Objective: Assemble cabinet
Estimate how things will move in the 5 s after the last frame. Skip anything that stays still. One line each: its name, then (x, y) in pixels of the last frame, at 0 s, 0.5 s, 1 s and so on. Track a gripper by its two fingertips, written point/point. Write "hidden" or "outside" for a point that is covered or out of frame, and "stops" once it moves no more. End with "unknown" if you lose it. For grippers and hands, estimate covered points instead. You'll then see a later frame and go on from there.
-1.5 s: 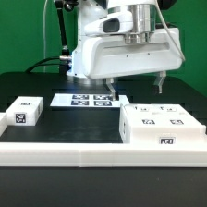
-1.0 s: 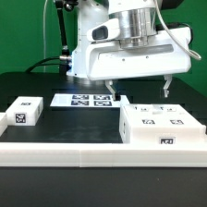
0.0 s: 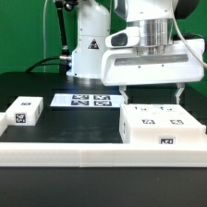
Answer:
white cabinet body with doors: (160, 125) (160, 125) (160, 125) (160, 125) (161, 125) (161, 125) (161, 125) (161, 125) (158, 123) (158, 122) (158, 114)
gripper: (133, 106)/(172, 104) (131, 114)/(170, 112) (131, 118)/(169, 116) (124, 123)/(162, 122) (123, 123)/(161, 122) (130, 126)/(168, 124) (129, 126)/(167, 125) (138, 126)/(158, 125) (146, 126)/(147, 126) (146, 123)/(146, 123) (148, 101)/(148, 101)

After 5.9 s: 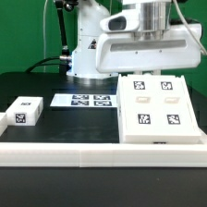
white cabinet body with doors: (156, 111) (157, 107) (158, 106) (158, 108) (159, 110) stops
gripper: (147, 91)/(148, 91) (150, 81)/(150, 81) (151, 77)/(151, 77) (153, 69)/(153, 69) (155, 64)/(155, 64) (148, 63)/(162, 62) (134, 64)/(176, 61) (133, 71)/(175, 71) (132, 73)/(173, 73) (93, 82)/(133, 82) (70, 83)/(110, 83)

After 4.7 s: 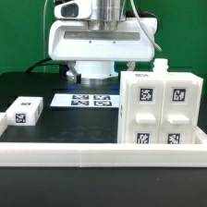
white rectangular cabinet top: (25, 111) (25, 111) (25, 111) (25, 111) (25, 111) (25, 111) (25, 111) (27, 111) (30, 100) (56, 81) (94, 61)
gripper: (81, 83)/(121, 83) (60, 83)/(100, 83) (24, 88)/(63, 88) (4, 87)/(44, 88) (1, 95)/(39, 95) (3, 103)/(41, 103) (7, 108)/(43, 108) (13, 109)/(39, 109) (13, 105)/(39, 105) (35, 71)/(63, 71) (77, 52)/(108, 52)

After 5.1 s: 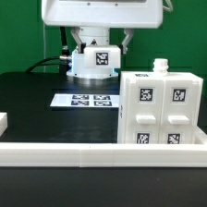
white cabinet body with doors: (159, 111) (159, 111) (159, 111) (159, 111) (159, 111) (159, 111) (159, 111) (160, 112) (160, 112) (163, 112) (165, 112)
white rectangular cabinet top: (102, 57) (100, 61) (134, 48) (152, 48) (158, 52) (162, 56) (164, 58) (165, 58) (165, 58) (161, 59) (166, 59)
gripper: (84, 53)/(116, 53) (85, 57)/(116, 58) (113, 45)/(146, 45) (134, 46)/(169, 47) (135, 47)/(170, 47) (143, 52)/(177, 52) (143, 56)/(177, 55) (143, 55)/(178, 55) (143, 55)/(178, 55) (146, 56)/(182, 56) (153, 57)/(181, 56)

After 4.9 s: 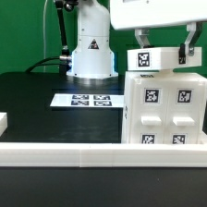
white rectangular cabinet top: (164, 59) (169, 59) (170, 60) (169, 61) stops
gripper: (152, 57)/(182, 56) (159, 57)/(176, 56) (172, 57)/(170, 58) (177, 56)/(170, 58) (184, 35)/(179, 31) (180, 34)/(187, 28) (167, 36)/(205, 27) (158, 37)/outside (162, 36)/outside (165, 36)/(198, 34) (169, 42)/(185, 42)

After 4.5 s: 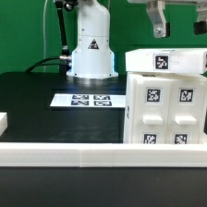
gripper: (165, 36)/(198, 34) (169, 42)/(185, 42) (163, 55)/(181, 52) (163, 58)/(176, 56) (159, 58)/(178, 55) (152, 58)/(185, 56) (151, 59)/(187, 57) (154, 59)/(185, 58) (160, 59)/(179, 58) (169, 58)/(170, 60) (173, 58)/(166, 60)

